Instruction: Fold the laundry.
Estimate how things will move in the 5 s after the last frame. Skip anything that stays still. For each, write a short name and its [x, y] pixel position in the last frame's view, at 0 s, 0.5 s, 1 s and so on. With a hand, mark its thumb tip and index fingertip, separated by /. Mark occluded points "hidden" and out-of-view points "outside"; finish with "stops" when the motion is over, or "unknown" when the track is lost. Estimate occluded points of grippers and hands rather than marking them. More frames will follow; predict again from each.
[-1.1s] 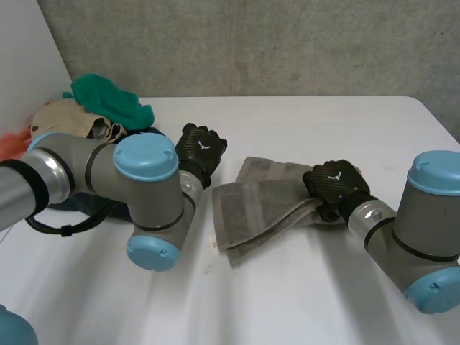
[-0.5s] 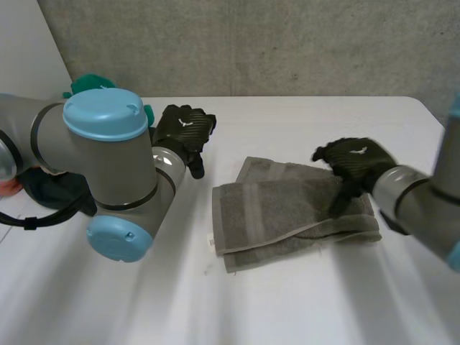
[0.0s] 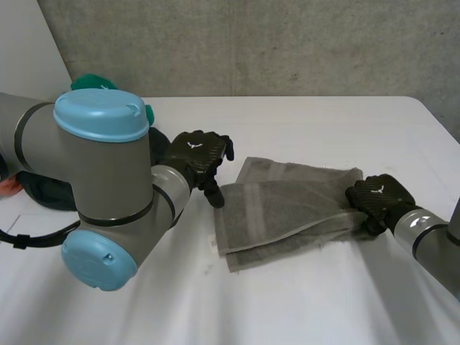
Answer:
gray towel: [289, 210] [272, 188] [256, 198] [241, 200] [234, 178] [259, 148] [257, 76] [285, 172] [260, 200] stops
black garment: [102, 175] [102, 175] [102, 175] [102, 175] [102, 175] [102, 175] [102, 175] [102, 175] [102, 173] [93, 159] [82, 146]
green garment: [111, 103] [111, 103] [111, 103] [111, 103] [111, 103] [111, 103] [111, 103] [111, 103] [111, 103] [103, 98] [95, 92]
beige garment: [73, 135] [73, 135] [73, 135] [73, 135] hidden [73, 135] [73, 135] [73, 135] [73, 135] [73, 126] [71, 118]
left robot hand: [218, 205]/[231, 157] [241, 224]/[254, 162] [212, 181]/[223, 144] [192, 135]/[202, 117] [191, 101]/[204, 79] [146, 144]/[157, 129] outside [178, 180]/[189, 159] [142, 168]/[151, 129] [110, 149]/[107, 120] [77, 119]/[74, 93]
right robot hand: [364, 227]/[351, 204] [313, 164]/[304, 140] [324, 183]/[314, 141] [324, 206]/[316, 154] [307, 214]/[310, 186] [376, 107]/[369, 89] [382, 48]/[372, 34] [354, 186]/[341, 169] [349, 217]/[353, 191] [346, 220]/[348, 193] [339, 221]/[339, 190]

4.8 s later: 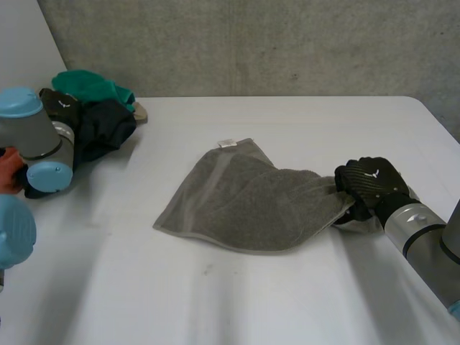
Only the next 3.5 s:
gray towel: [260, 201] [260, 201] [273, 186] [276, 180] [272, 167] [280, 118] [287, 69] [291, 40]
black garment: [80, 144] [85, 149] [98, 166] [106, 176] stops
green garment: [92, 91] [101, 93] [107, 99] [111, 102] stops
beige garment: [72, 116] [69, 121] [69, 127] [68, 132] stops
left robot hand: [78, 129]/[78, 103] [75, 104]/[68, 78] [135, 188]/[145, 140] [161, 206]/[176, 163] [145, 158]/[153, 141] outside outside outside
right robot hand: [341, 219]/[339, 190] [337, 223]/[339, 190] [333, 168]/[320, 139] [338, 144]/[318, 120] [349, 158]/[332, 139] outside outside outside

